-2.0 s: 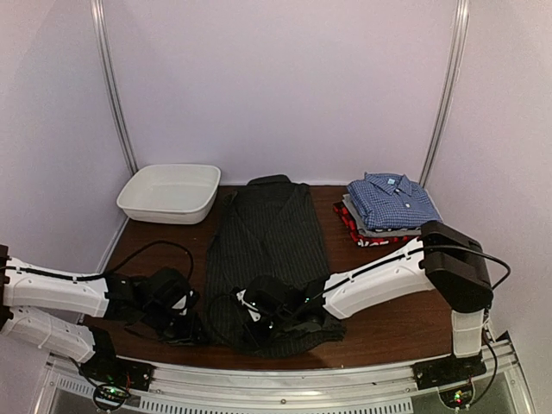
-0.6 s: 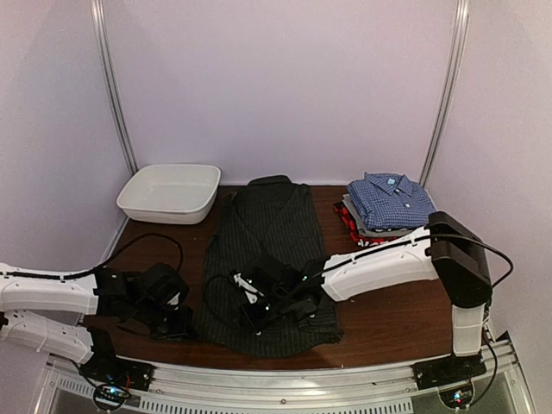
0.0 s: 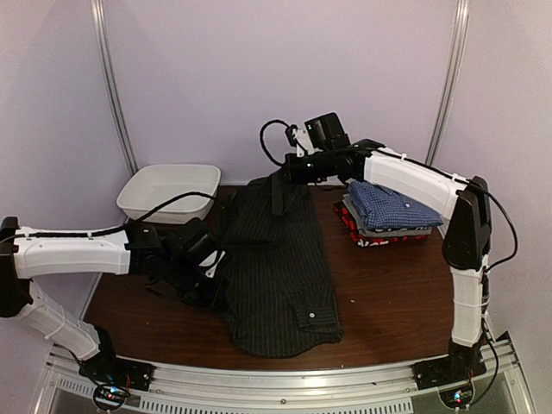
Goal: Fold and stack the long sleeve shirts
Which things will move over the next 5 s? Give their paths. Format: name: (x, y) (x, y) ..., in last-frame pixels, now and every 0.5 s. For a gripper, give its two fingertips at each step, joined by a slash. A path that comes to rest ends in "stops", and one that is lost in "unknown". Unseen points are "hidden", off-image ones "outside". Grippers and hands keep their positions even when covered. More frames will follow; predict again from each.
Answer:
dark pinstriped shirt: (275, 267) (282, 263) (286, 260) (289, 258) (290, 256) (292, 254) (293, 255) (294, 259) (293, 264) (291, 268) (289, 270)
left gripper: (226, 310)/(229, 306) (256, 318)/(259, 314) (270, 326)/(273, 323) (275, 330)/(277, 327) (277, 331)/(279, 328) (279, 333)/(281, 329) (282, 334)/(285, 330) (291, 336)/(294, 333) (282, 291)/(285, 286) (258, 254)/(261, 249) (244, 259)/(247, 254)
right gripper: (282, 174)/(282, 170) (313, 164)/(313, 160) (333, 154)/(333, 150) (342, 146)/(342, 142) (345, 137)/(345, 133) (348, 129)/(348, 125) (353, 130)/(353, 125) (357, 153)/(357, 148) (347, 177)/(347, 172) (308, 231)/(306, 227) (278, 284)/(275, 279)

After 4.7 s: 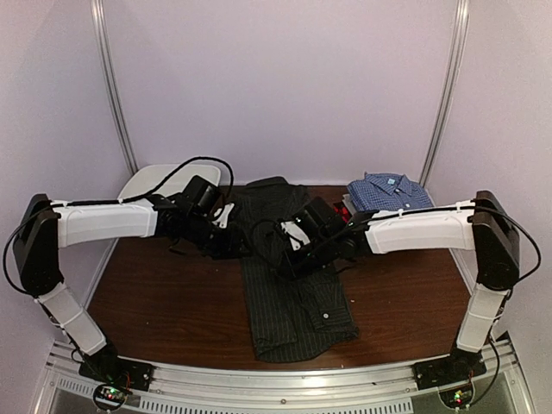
dark pinstriped shirt: (289, 270) (289, 270) (289, 271) (289, 271) (289, 271) (289, 271) (289, 271) (289, 271) (287, 274) (284, 281) (284, 282)
left gripper: (248, 258)/(252, 253) (239, 261)/(242, 255) (232, 262)/(235, 257) (234, 261)/(238, 256) (237, 262)/(240, 256) (246, 278)/(249, 272) (257, 297)/(261, 291) (269, 313)/(273, 308) (271, 329)/(274, 326) (257, 315)/(261, 311) (258, 267)/(262, 262)
right gripper: (281, 275)/(278, 271) (276, 292)/(272, 287) (271, 308)/(268, 304) (268, 314)/(264, 310) (261, 317)/(255, 310) (285, 299)/(277, 291) (311, 290)/(304, 281) (321, 309)/(315, 302) (318, 330)/(314, 325) (317, 328)/(310, 320) (332, 294)/(318, 278)

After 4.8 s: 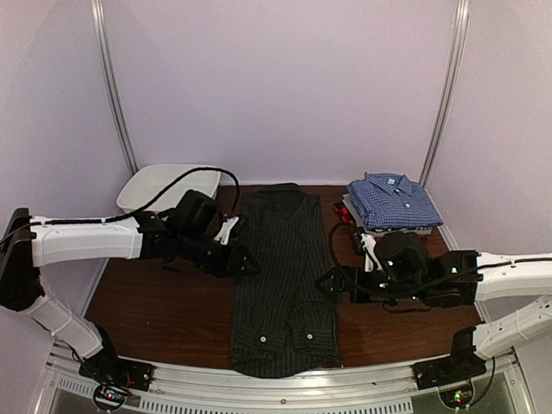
left gripper: (256, 275)/(260, 270) (261, 249)/(265, 244) (265, 223)/(270, 218) (270, 208)/(274, 203) (272, 201)/(277, 196) (277, 217)/(281, 211) (270, 206)/(275, 202) (261, 221)/(266, 213) (232, 258)/(238, 246) (195, 299)/(203, 285) (203, 324)/(214, 315)
right gripper: (329, 299)/(316, 284) (339, 284)/(323, 265) (349, 269)/(330, 247) (351, 263)/(332, 240) (344, 269)/(326, 248) (352, 267)/(334, 245) (351, 278)/(335, 257) (354, 292)/(338, 272) (354, 311)/(338, 295) (352, 332)/(336, 320) (339, 352)/(329, 343)

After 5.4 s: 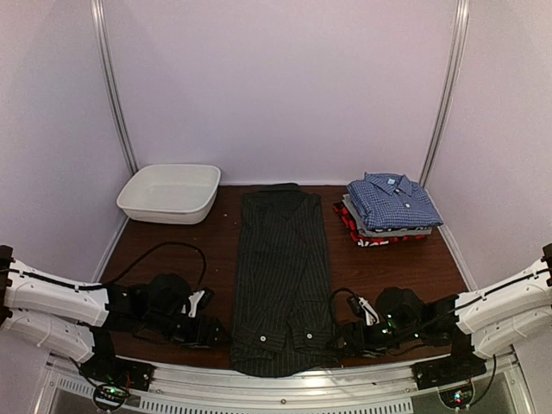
dark pinstriped shirt: (284, 282) (284, 282) (284, 282) (283, 282) (281, 274) (282, 246) (281, 241) stops
left gripper: (225, 347)/(233, 339) (230, 348)/(238, 342) (235, 352)/(240, 347) (235, 349)/(239, 346) (235, 325)/(239, 322) (241, 261)/(243, 257) (245, 248)/(248, 245) (241, 247)/(244, 242) (243, 235)/(247, 229) (235, 230)/(240, 224) (232, 245)/(237, 239)
right gripper: (336, 354)/(327, 345) (335, 354)/(325, 345) (332, 352)/(325, 346) (329, 348)/(326, 344) (323, 324)/(320, 321) (314, 265)/(312, 260) (315, 250)/(312, 246) (315, 249)/(312, 245) (308, 240)/(305, 235) (307, 236)/(302, 230) (279, 247)/(274, 241)

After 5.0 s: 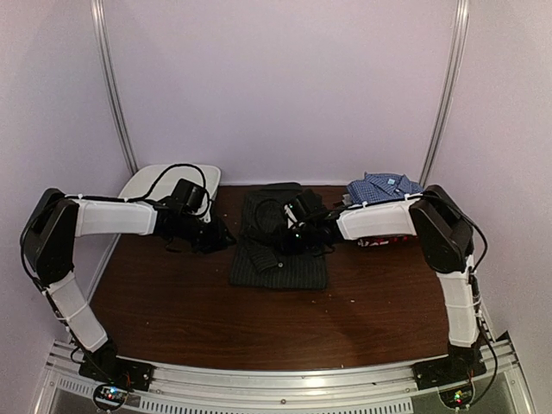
left gripper: (231, 247)/(236, 241) (242, 248)/(246, 243) (257, 241)/(260, 236) (258, 225)/(262, 221) (253, 216)/(258, 210) (245, 213)/(250, 206) (243, 226)/(248, 220) (258, 234)/(263, 229) (287, 239)/(291, 234) (287, 227)/(292, 222) (303, 255)/(308, 250)
right gripper: (276, 248)/(272, 242) (274, 240)/(271, 235) (278, 232)/(275, 227) (290, 235)/(286, 230) (283, 241)/(279, 236) (281, 242)/(277, 236) (283, 232)/(279, 227) (295, 236)/(290, 231) (314, 240)/(310, 234) stops

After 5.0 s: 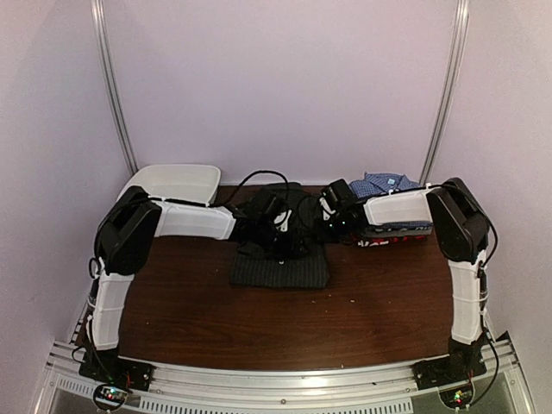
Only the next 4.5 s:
left gripper: (304, 256)/(309, 251) (304, 266)/(309, 260) (306, 258)/(311, 253) (279, 253)/(284, 248) (259, 260)/(264, 255) (255, 248)/(260, 243) (249, 235)/(254, 229) (243, 242)/(248, 236) (237, 261)/(243, 255) (231, 279)/(237, 273)
right gripper: (316, 240)/(312, 235) (314, 227)/(311, 221) (320, 223)/(316, 217) (319, 242)/(314, 236) (315, 259)/(310, 254) (308, 253)/(304, 248) (291, 247)/(287, 242) (293, 260)/(288, 255) (311, 273)/(306, 267) (330, 285)/(324, 279)

